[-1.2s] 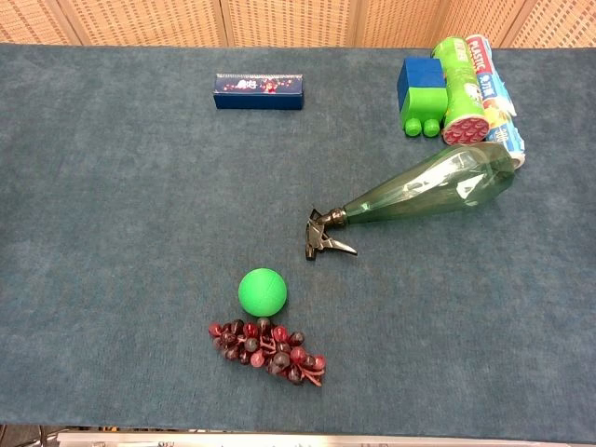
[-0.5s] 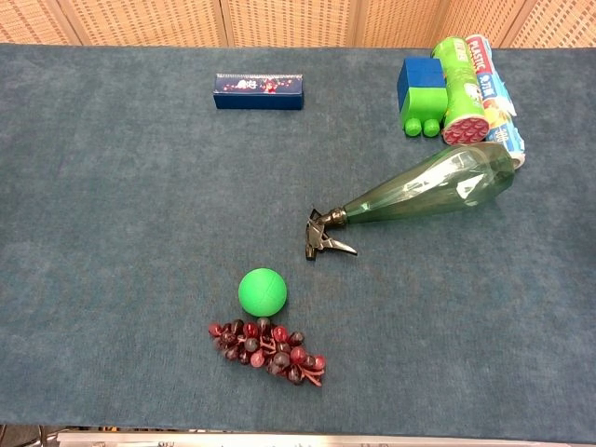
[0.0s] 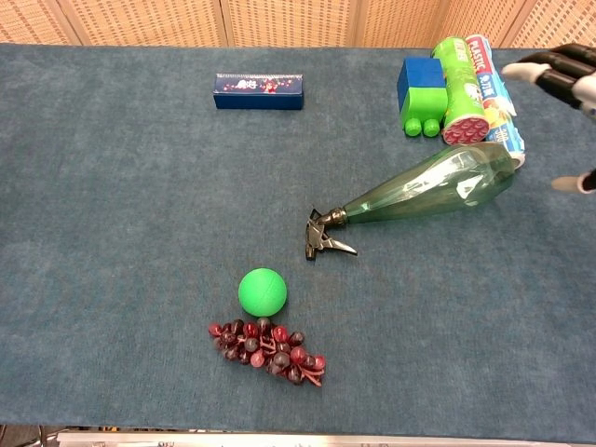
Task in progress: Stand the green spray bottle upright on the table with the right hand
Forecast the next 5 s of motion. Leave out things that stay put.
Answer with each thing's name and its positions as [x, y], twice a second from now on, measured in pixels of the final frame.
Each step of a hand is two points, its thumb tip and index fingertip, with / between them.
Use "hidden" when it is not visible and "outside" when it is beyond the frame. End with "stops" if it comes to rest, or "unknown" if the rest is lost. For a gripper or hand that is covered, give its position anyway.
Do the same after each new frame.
green spray bottle: [428, 191] [428, 191] [428, 191] [428, 191] [428, 191] [424, 192] [408, 185] [394, 165] [414, 135] [425, 135] [414, 144]
five-fingered robot hand: [553, 184]/[504, 71] [474, 184]/[414, 94] [445, 213]/[384, 134] [437, 220]/[382, 150] [424, 223]/[376, 163] [415, 222]/[382, 176] [404, 214]/[374, 163] [389, 199]/[365, 131] [406, 176]/[394, 106] [417, 178]/[405, 114] [407, 187]/[392, 124]

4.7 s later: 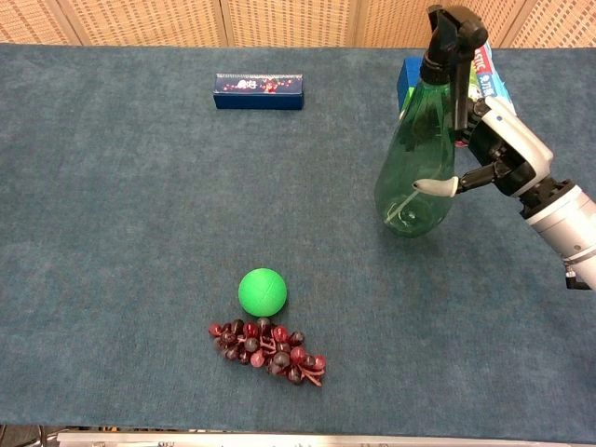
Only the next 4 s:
green spray bottle: [423, 140] [410, 146] [408, 151] [420, 156] [432, 160] stops
five-fingered robot hand: [415, 185]/[401, 120] [404, 188]/[388, 126] [403, 190]/[385, 131] [413, 195]/[393, 137] [419, 212]/[390, 131] [431, 220]/[399, 117] [450, 214]/[420, 100] [494, 203]/[469, 88] [578, 193]/[568, 84]

